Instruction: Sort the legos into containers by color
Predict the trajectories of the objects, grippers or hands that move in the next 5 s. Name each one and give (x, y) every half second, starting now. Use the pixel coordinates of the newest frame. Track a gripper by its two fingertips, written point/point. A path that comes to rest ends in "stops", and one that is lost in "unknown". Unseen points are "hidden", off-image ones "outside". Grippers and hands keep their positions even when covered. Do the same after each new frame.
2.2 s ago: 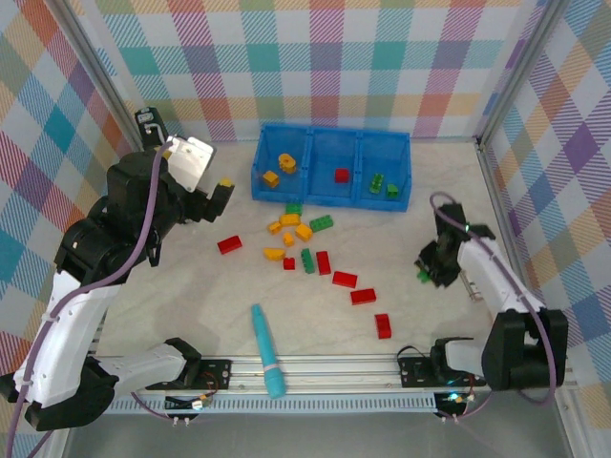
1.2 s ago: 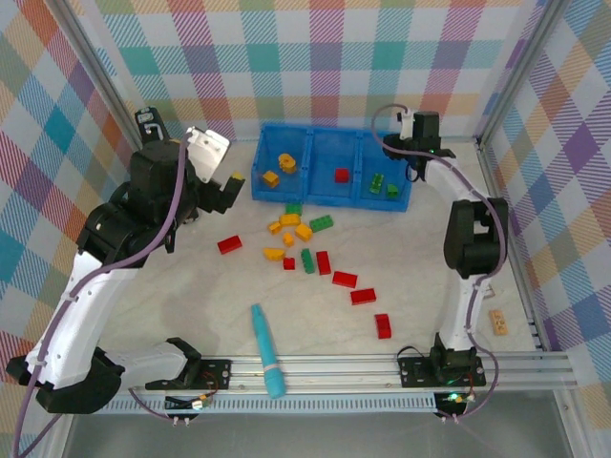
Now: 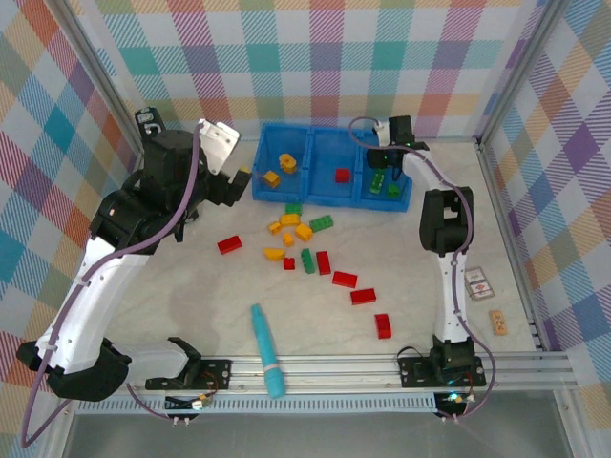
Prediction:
robot's left gripper: (197, 142)/(240, 168) (197, 141)/(240, 166) (193, 142)/(238, 168) (192, 145)/(237, 170) (198, 150)/(241, 175) (192, 153)/(236, 178) stops
robot's right gripper: (373, 158)/(386, 155) (373, 161)/(383, 159) (382, 141)/(394, 139) (381, 245)/(394, 246) (386, 317)/(401, 319) (377, 324)/(394, 323) (375, 322)/(392, 322) (377, 326)/(389, 326) (364, 285)/(374, 285) (339, 164)/(349, 161) (323, 154)/(333, 150)

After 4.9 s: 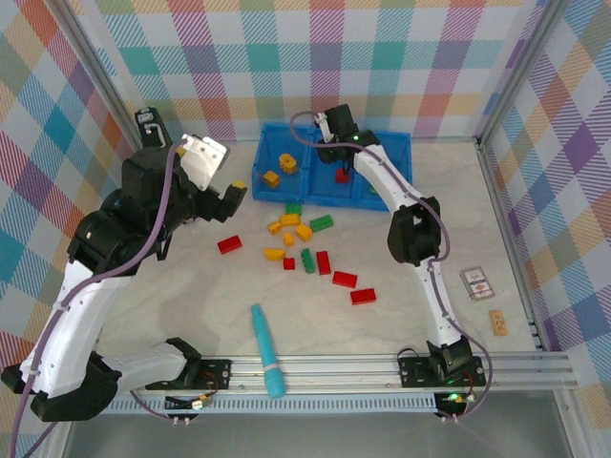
long red lego brick: (363, 296) (363, 296) (363, 296) (363, 296) (363, 296) hidden hidden hidden hidden hidden (335, 175)
robot's right gripper: (324, 151)/(333, 146) (322, 161)/(333, 155) (329, 172)/(342, 166) (344, 240)/(362, 235) (351, 300)/(382, 294) (352, 304)/(381, 296) (353, 301)/(374, 296) (340, 251)/(360, 244) (326, 177)/(342, 168) (323, 175)/(341, 164) (321, 165)/(337, 154)

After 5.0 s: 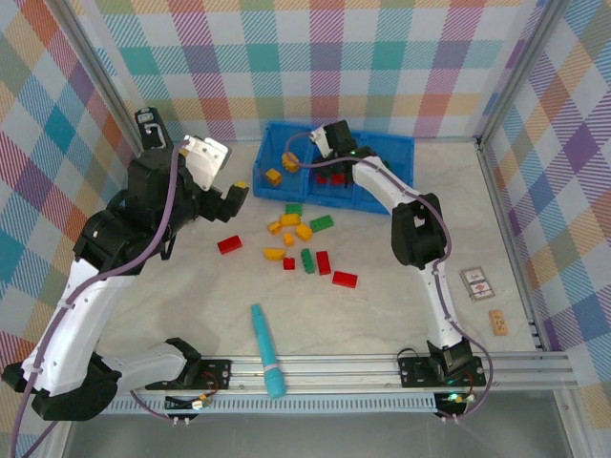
long red lego brick: (345, 279) (345, 279) (345, 279) (345, 279) (345, 279) (344, 276) (342, 243) hidden hidden hidden hidden
robot's left gripper: (195, 158)/(239, 183) (195, 158)/(238, 182) (194, 161)/(237, 186) (194, 163)/(237, 188) (194, 164)/(237, 190) (193, 165)/(235, 191) (187, 165)/(230, 191) stops
robot's right gripper: (321, 165)/(337, 154) (327, 177)/(342, 166) (343, 254)/(355, 234) (346, 288)/(350, 260) (341, 292)/(342, 269) (344, 289)/(344, 280) (337, 224)/(337, 214) (327, 176)/(327, 167) (333, 175)/(333, 164) (330, 177)/(331, 161) (319, 182)/(327, 163)

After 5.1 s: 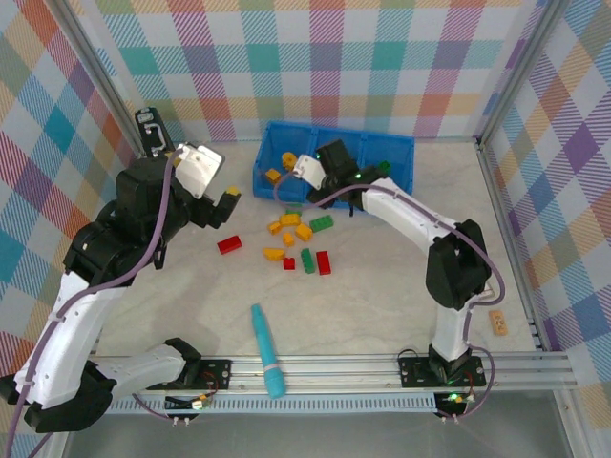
long red lego brick: (323, 262) (322, 262) (322, 262) (321, 261) (320, 260) (327, 261) (337, 264) (338, 264) (342, 263) hidden hidden
robot's right gripper: (316, 194)/(325, 177) (330, 255)/(349, 250) (322, 255)/(341, 254) (316, 254)/(334, 254) (316, 254)/(326, 253) (327, 254)/(338, 253) (332, 258)/(348, 255) (327, 261)/(346, 257) (336, 265)/(345, 262) (339, 203)/(346, 196) (324, 158)/(328, 151)

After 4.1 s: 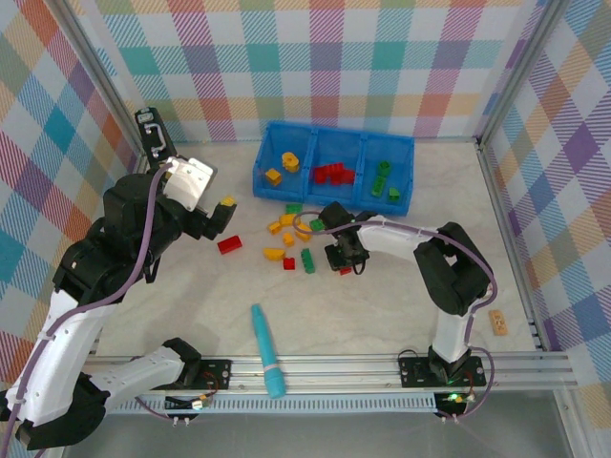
long red lego brick: (343, 263) hidden hidden hidden hidden hidden (331, 156) stops
robot's left gripper: (183, 171)/(227, 197) (184, 170)/(227, 197) (180, 169)/(224, 195) (186, 166)/(229, 194) (193, 164)/(235, 192) (194, 164)/(236, 193) (188, 168)/(230, 197) (187, 174)/(229, 202) stops
robot's right gripper: (338, 264)/(346, 261) (339, 183)/(346, 176) (323, 159)/(327, 151) (325, 160)/(329, 148) (327, 171)/(331, 154) (323, 203)/(322, 177) (323, 228)/(319, 203) (320, 234)/(315, 211) (320, 238)/(315, 219) (321, 237)/(318, 226) (329, 238)/(328, 230)

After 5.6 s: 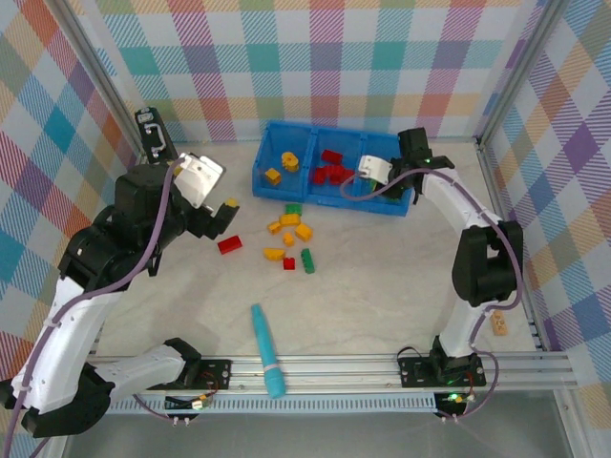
long green lego brick: (383, 186) (376, 189) (370, 186) stops
long green lego brick: (307, 260) (307, 260) (307, 260) (307, 260) (307, 260) (308, 261) hidden hidden hidden hidden (396, 180)
robot's left gripper: (187, 171)/(229, 199) (193, 169)/(234, 197) (197, 173)/(237, 201) (185, 170)/(229, 194) (180, 176)/(225, 200) (177, 179)/(222, 203) (177, 178)/(222, 202) (178, 177)/(223, 201) (174, 175)/(220, 199) (177, 176)/(222, 200) (189, 172)/(232, 194)
robot's right gripper: (375, 188)/(378, 179) (376, 189)/(381, 173) (372, 173)/(384, 152) (328, 223)/(351, 215) (300, 269)/(322, 266) (300, 267)/(319, 262) (311, 266)/(318, 263) (384, 188)/(391, 186) (389, 160)/(396, 157) (388, 172)/(398, 168) (389, 159)/(403, 154)

